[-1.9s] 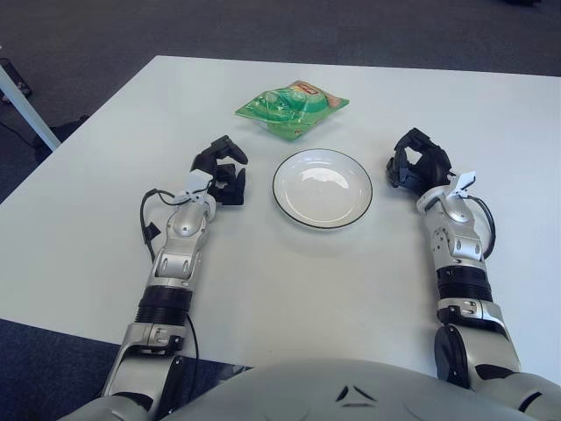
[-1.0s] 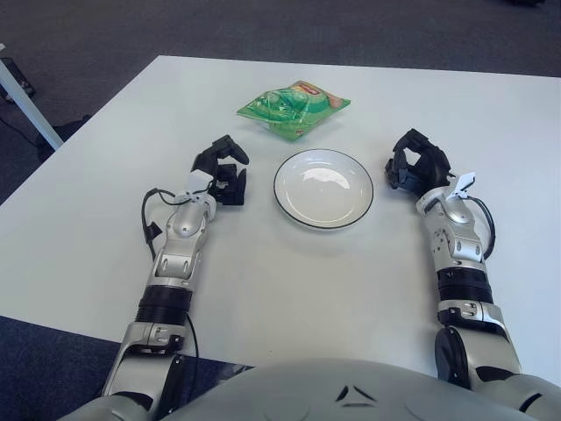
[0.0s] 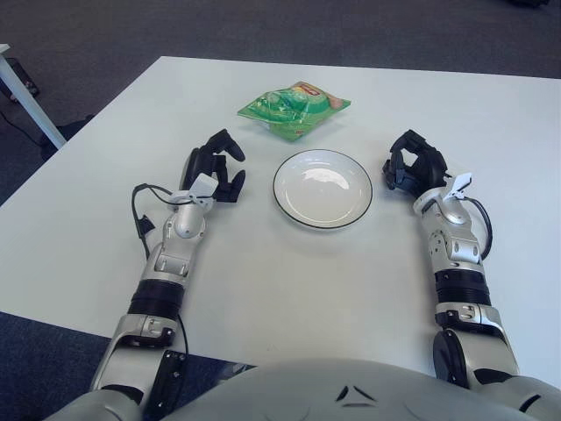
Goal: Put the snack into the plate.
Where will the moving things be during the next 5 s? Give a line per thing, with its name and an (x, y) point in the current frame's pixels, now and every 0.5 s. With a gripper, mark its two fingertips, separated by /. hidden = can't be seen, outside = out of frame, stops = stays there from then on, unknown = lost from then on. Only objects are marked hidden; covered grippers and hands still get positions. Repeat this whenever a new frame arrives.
left gripper: (243, 171)/(243, 160) (237, 172)/(237, 161) (231, 165)/(230, 153) (234, 142)/(230, 122) (243, 135)/(245, 89) (249, 130)/(262, 63) (256, 135)/(282, 66) (263, 139)/(294, 72) (269, 142)/(303, 78) (274, 144)/(309, 82) (274, 144)/(302, 80)

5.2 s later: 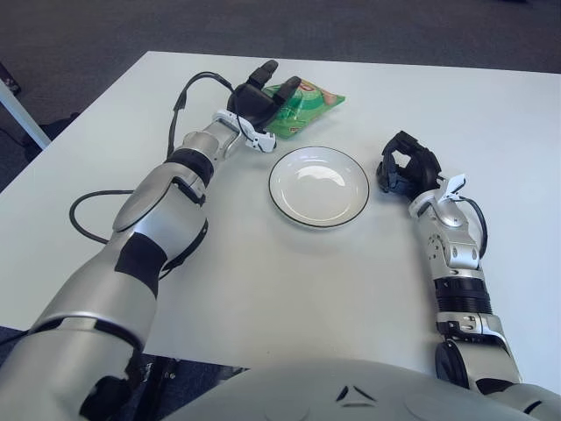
green bag of chips: (293, 108) (290, 107) (287, 105) (282, 110) (276, 115) (270, 121) (257, 132) (246, 143) (243, 148) stops
left gripper: (274, 144)/(299, 80) (273, 147)/(287, 91) (271, 150)/(276, 101) (265, 152)/(268, 107) (258, 155)/(261, 111) (250, 157)/(255, 116) (230, 168)/(240, 127) (215, 182)/(228, 140) (213, 190)/(225, 148) (214, 195)/(225, 151) (218, 196)/(231, 143)
right gripper: (387, 155)/(384, 153) (385, 158)/(382, 155) (383, 160)/(380, 157) (382, 162)/(378, 159) (380, 164)/(377, 161) stops

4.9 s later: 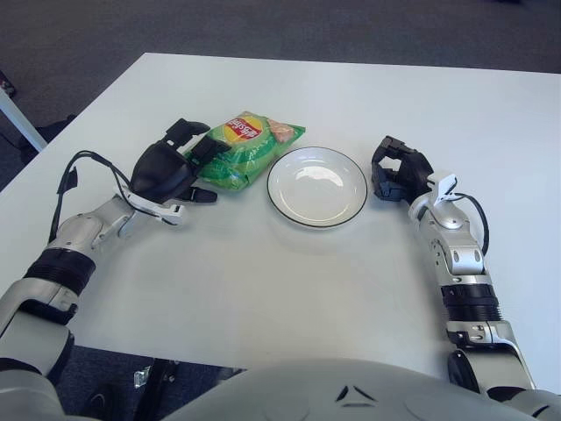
green bag of chips: (242, 149) (242, 149) (249, 145) (256, 140) (263, 136) (273, 131) (266, 129) (259, 127) (255, 127) (251, 129) (254, 115)
left gripper: (216, 197)/(230, 147) (225, 193)/(237, 127) (235, 190)/(246, 125) (245, 188)/(256, 122) (255, 184)/(266, 121) (263, 175)/(275, 127) (257, 169)/(268, 126) (252, 163)/(260, 126) (246, 161)/(255, 127) (239, 161)/(250, 128) (242, 135)/(248, 105)

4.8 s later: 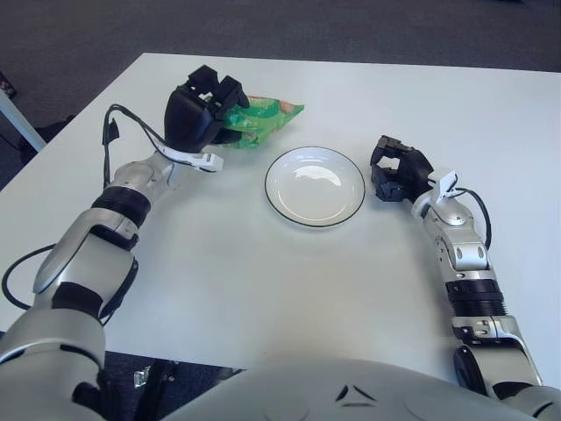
green bag of chips: (251, 118) (259, 110) (269, 104) (294, 104) (311, 120) (328, 147) (333, 164) (333, 166) (332, 167) (329, 170) (319, 177)
white plate with dark rim: (319, 188) (319, 188) (319, 188) (319, 188) (319, 188) (319, 188) (319, 188) (317, 186) (314, 187) (310, 188) (307, 191)
left gripper: (241, 136)/(247, 106) (244, 133)/(250, 103) (249, 132)/(258, 104) (265, 137)/(275, 109) (284, 150)/(297, 124) (296, 173)/(309, 147) (304, 204)/(320, 182) (306, 212)/(322, 191) (303, 214)/(321, 193) (297, 216)/(315, 193) (293, 222)/(307, 197)
right gripper: (374, 166)/(372, 162) (373, 166)/(371, 162) (374, 166)/(372, 162) (373, 166)/(371, 162) (374, 165)/(372, 161) (375, 165)/(372, 161) (374, 164)/(373, 161) (374, 164)/(373, 160) (374, 164)/(372, 160) (373, 163)/(371, 160) (393, 155)/(388, 152)

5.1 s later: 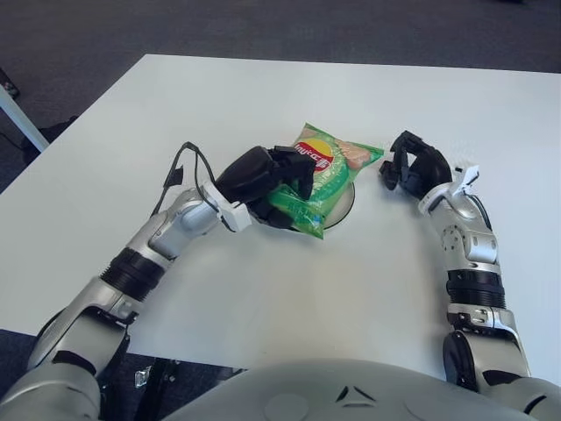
left gripper: (292, 224)/(305, 198) (294, 225)/(305, 195) (298, 220)/(312, 175) (302, 215)/(319, 155) (301, 207)/(316, 123) (296, 196)/(296, 88) (274, 172)/(261, 72) (231, 148)/(218, 58) (197, 133)/(194, 81) (189, 133)/(197, 109) (194, 141)/(209, 121)
right gripper: (398, 153)/(392, 150) (429, 147)/(420, 143) (444, 148)/(449, 140) (459, 150)/(478, 138) (464, 149)/(488, 136) (454, 151)/(471, 132) (431, 152)/(432, 141) (407, 154)/(405, 151) (397, 156)/(399, 153) stops

